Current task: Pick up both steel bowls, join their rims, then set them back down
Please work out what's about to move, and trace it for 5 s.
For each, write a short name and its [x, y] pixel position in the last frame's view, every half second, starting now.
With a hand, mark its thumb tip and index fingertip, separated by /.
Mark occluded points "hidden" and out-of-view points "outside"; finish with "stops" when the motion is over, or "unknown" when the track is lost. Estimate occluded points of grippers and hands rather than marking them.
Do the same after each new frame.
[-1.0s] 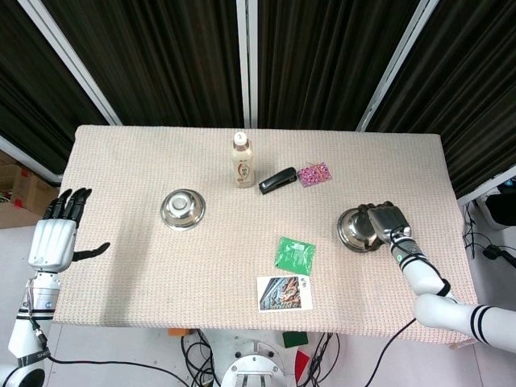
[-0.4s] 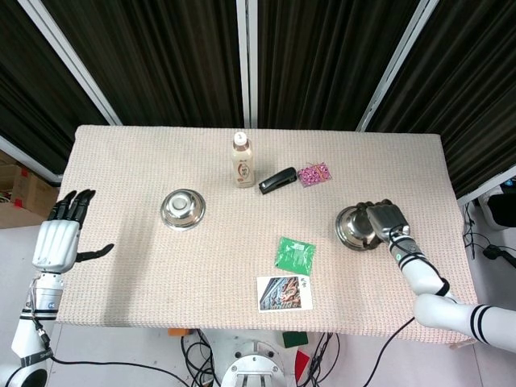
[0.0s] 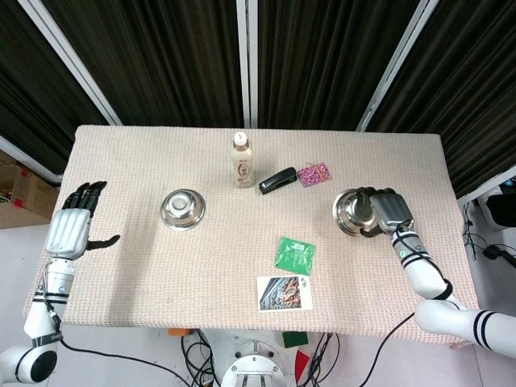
steel bowl: [183, 209] [183, 209] [183, 209] [183, 209] [183, 209] [184, 206] [190, 193] [210, 196] [233, 190] [242, 181] [249, 180]
steel bowl: [356, 212] [360, 180] [382, 166] [379, 171] [377, 175] [377, 176] [365, 181] [335, 192] [297, 194] [276, 181] [269, 181]
left hand: [120, 235]/[106, 182] [149, 228]/[140, 177] [166, 229]/[167, 178] [175, 227]/[184, 179] [180, 225]/[192, 184] [184, 222]/[189, 186] [190, 214]/[190, 171] [206, 219]/[211, 172] [231, 213]/[231, 166] [244, 205]/[239, 157] [250, 204]/[243, 156]
right hand: [361, 231]/[360, 190] [357, 204]/[370, 158] [370, 192]/[391, 145] [369, 198]/[389, 150] [367, 201]/[387, 154] [367, 203]/[386, 155] [357, 207]/[373, 160] [330, 217]/[341, 172] [294, 219]/[303, 173] [272, 208]/[283, 161] [263, 206]/[273, 161]

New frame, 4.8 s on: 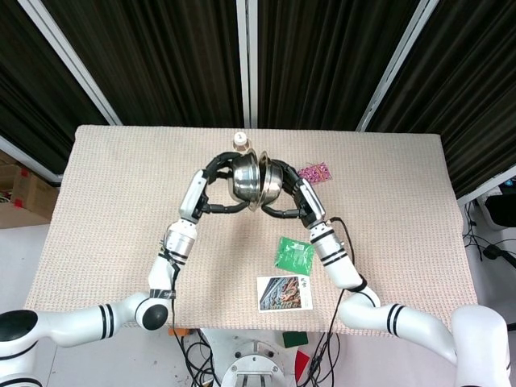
steel bowl: [247, 179] [252, 181] [244, 179] [249, 181] [252, 183] [244, 184] [243, 182] [247, 183] [236, 181] [208, 181] [160, 200]
steel bowl: [268, 181] [270, 181] [276, 181] [270, 182] [268, 183] [273, 182] [266, 183] [267, 182] [279, 181] [303, 188] [348, 213]
left hand: [248, 203]/[241, 155] [253, 206]/[246, 157] [245, 202]/[239, 155] [249, 206]/[245, 157] [251, 208]/[248, 158] [243, 208]/[241, 158] [243, 206]/[240, 156] [245, 207]/[244, 157] [235, 205]/[234, 156] [209, 205]/[206, 158] [160, 221]/[160, 177]
right hand: [263, 206]/[272, 161] [264, 206]/[275, 160] [273, 207]/[284, 161] [266, 210]/[277, 163] [262, 212]/[273, 165] [269, 210]/[281, 162] [262, 211]/[272, 163] [261, 210]/[272, 163] [275, 209]/[286, 161] [301, 215]/[309, 166] [352, 235]/[353, 191]

